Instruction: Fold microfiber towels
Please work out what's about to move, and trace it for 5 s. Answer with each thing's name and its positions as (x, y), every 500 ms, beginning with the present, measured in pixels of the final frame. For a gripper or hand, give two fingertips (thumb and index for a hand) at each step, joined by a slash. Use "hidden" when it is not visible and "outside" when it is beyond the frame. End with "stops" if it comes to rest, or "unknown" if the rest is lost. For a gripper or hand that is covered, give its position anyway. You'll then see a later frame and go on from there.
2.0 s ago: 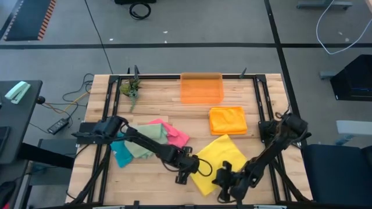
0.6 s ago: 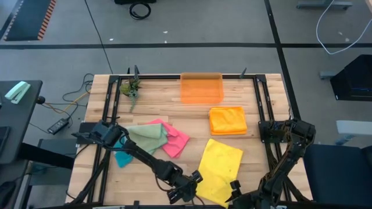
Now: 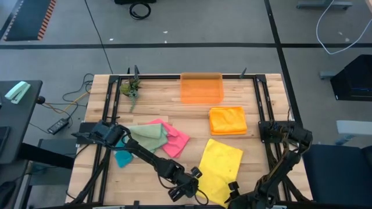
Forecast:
yellow towel: (218, 172) (216, 173) (221, 174) (216, 179) (218, 171) (218, 168) (219, 166) (220, 166) (220, 166) stops
robot's left gripper: (194, 186)/(191, 189) (192, 188)/(192, 188) (195, 189)/(195, 189) (196, 196)/(195, 196) (200, 164)/(200, 164) (202, 156)/(202, 157) (204, 149)/(205, 152) (208, 154)/(208, 159) (206, 158)/(206, 159) (205, 161)/(205, 163) (210, 182)/(208, 189)
robot's right gripper: outside/(225, 203) (227, 207)/(226, 203) (231, 207)/(231, 207) (233, 201)/(233, 201) (235, 170)/(235, 170) (237, 162)/(237, 162) (238, 161)/(239, 159) (238, 162)/(241, 158) (235, 164)/(235, 164) (233, 159)/(233, 158) (237, 180)/(236, 173)

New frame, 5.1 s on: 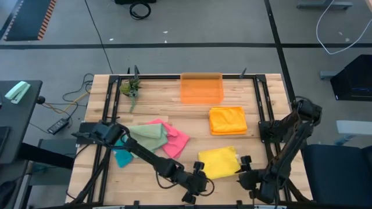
yellow towel: (219, 163) (219, 163) (219, 164) (220, 164) (229, 131) (231, 106) (231, 104) (229, 102) (228, 101) (228, 105) (228, 109)
robot's left gripper: (209, 180)/(207, 189) (207, 174)/(205, 182) (204, 173)/(204, 179) (209, 172)/(209, 172) (217, 127)/(217, 127) (216, 108)/(216, 109) (217, 102)/(217, 103) (215, 100)/(215, 100) (214, 95)/(214, 95) (212, 99)/(212, 99) (213, 109)/(213, 109)
robot's right gripper: (237, 181)/(235, 172) (235, 179)/(234, 169) (235, 175)/(235, 171) (240, 166)/(240, 166) (244, 118)/(244, 118) (246, 102)/(246, 102) (245, 95)/(245, 95) (244, 96)/(244, 96) (245, 90)/(245, 90) (242, 97)/(242, 97) (243, 109)/(243, 109)

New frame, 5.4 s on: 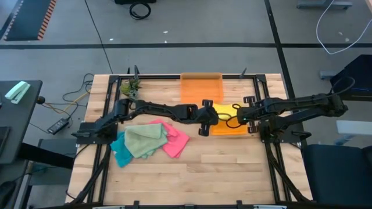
yellow towel: (228, 113) (228, 116) (228, 119) (227, 120) (228, 119) (229, 117) (229, 117) stops
robot's left gripper: (214, 118)/(214, 119) (214, 124)/(214, 124) (213, 126)/(213, 133) (214, 116)/(215, 119) (214, 118)/(214, 118) (213, 116)/(213, 116) (214, 112)/(214, 112) (210, 108)/(210, 108) (204, 123)/(204, 123) (181, 136)/(181, 136) (156, 142)/(156, 143)
robot's right gripper: (245, 117)/(245, 116) (246, 126)/(245, 125) (246, 126)/(243, 119) (241, 123)/(241, 122) (240, 119)/(240, 119) (238, 105)/(238, 105) (236, 110)/(236, 110) (239, 101)/(239, 101) (226, 108)/(227, 108) (221, 125)/(221, 125) (199, 137)/(200, 136)

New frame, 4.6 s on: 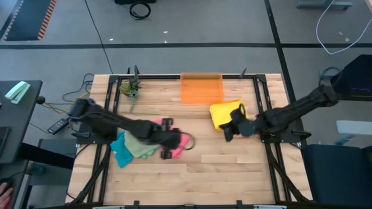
pink towel: (170, 138) (170, 138) (170, 138) (176, 143) (181, 149) (185, 135) (184, 129) (181, 126) stops
light green towel: (145, 139) (145, 139) (145, 139) (149, 141) (153, 142) (163, 140) (167, 139) stops
human hand: (5, 183)/(12, 189) (6, 191)/(12, 196) (6, 192)/(13, 197) (6, 191)/(12, 196) (5, 190)/(11, 195) (5, 190)/(11, 195) (5, 191)/(11, 196) (4, 193)/(10, 198) outside outside outside
robot's left gripper: (175, 139)/(175, 140) (155, 140)/(155, 142) (174, 132)/(172, 139) (177, 131)/(176, 134) (186, 130)/(186, 130) (180, 108)/(180, 108) (166, 118)/(166, 118) (159, 103)/(159, 103) (159, 99)/(159, 100) (159, 99)/(159, 100) (162, 101)/(162, 101)
robot's right gripper: (216, 129)/(217, 128) (195, 137)/(196, 135) (183, 139)/(186, 132) (186, 139)/(189, 132) (191, 147)/(194, 140) (203, 164)/(204, 156) (189, 163)/(191, 155) (169, 141)/(170, 136) (170, 138)/(172, 133) (171, 135)/(171, 135) (189, 133)/(189, 133)

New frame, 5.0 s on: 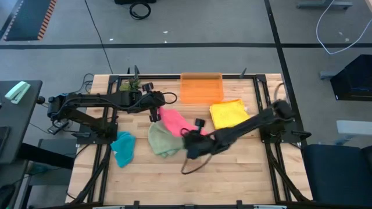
pink towel: (181, 125) (208, 131) (210, 148) (211, 159) (212, 163) (213, 163) (213, 164) (213, 164) (214, 165) (212, 165) (209, 163)
light green towel: (167, 139) (169, 139) (169, 138) (169, 138) (169, 138) (169, 138) (166, 138) (160, 138) (154, 138) stops
robot's left gripper: (162, 101)/(162, 101) (182, 115)/(182, 115) (180, 143)/(180, 143) (180, 165)/(180, 165) (179, 165)/(178, 168) (186, 148)/(186, 148) (173, 140)/(173, 140) (184, 146)/(184, 146) (195, 142)/(195, 142) (189, 138)/(189, 138) (193, 140)/(193, 140)
robot's right gripper: (189, 133)/(189, 133) (225, 124)/(226, 124) (238, 157)/(238, 157) (230, 184)/(230, 184) (229, 189)/(229, 189) (230, 191)/(230, 191) (230, 191)/(230, 191) (231, 192)/(231, 192) (234, 196)/(233, 193) (231, 173)/(232, 169) (224, 160)/(224, 158)

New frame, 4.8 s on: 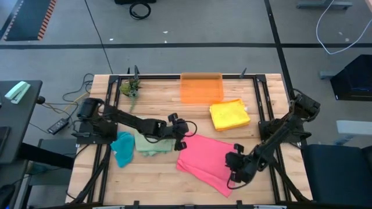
pink towel: (209, 163) (209, 163) (211, 164) (212, 164) (212, 164) (213, 163) (210, 161) (206, 159) (204, 156) (200, 154) (196, 153)
human hand: outside outside outside (4, 188)/(10, 194) (7, 188)/(14, 193) (9, 187)/(16, 192) (8, 187)/(15, 192) (8, 187)/(15, 192) (5, 191)/(12, 195) (1, 198)/(10, 199) (1, 201)/(13, 201)
robot's left gripper: (189, 130)/(189, 130) (192, 150)/(192, 151) (192, 138)/(192, 138) (197, 162)/(197, 162) (196, 163)/(195, 163) (192, 161)/(192, 161) (182, 164)/(182, 165) (178, 153)/(178, 153) (180, 151)/(180, 151) (179, 137)/(179, 137) (176, 161)/(175, 164)
robot's right gripper: (225, 164)/(226, 161) (221, 162)/(221, 161) (222, 165)/(222, 165) (219, 163)/(219, 163) (209, 144)/(209, 144) (204, 140)/(204, 140) (212, 135)/(212, 135) (211, 139)/(211, 139) (226, 165)/(226, 165) (221, 180)/(221, 180) (221, 184)/(220, 181)

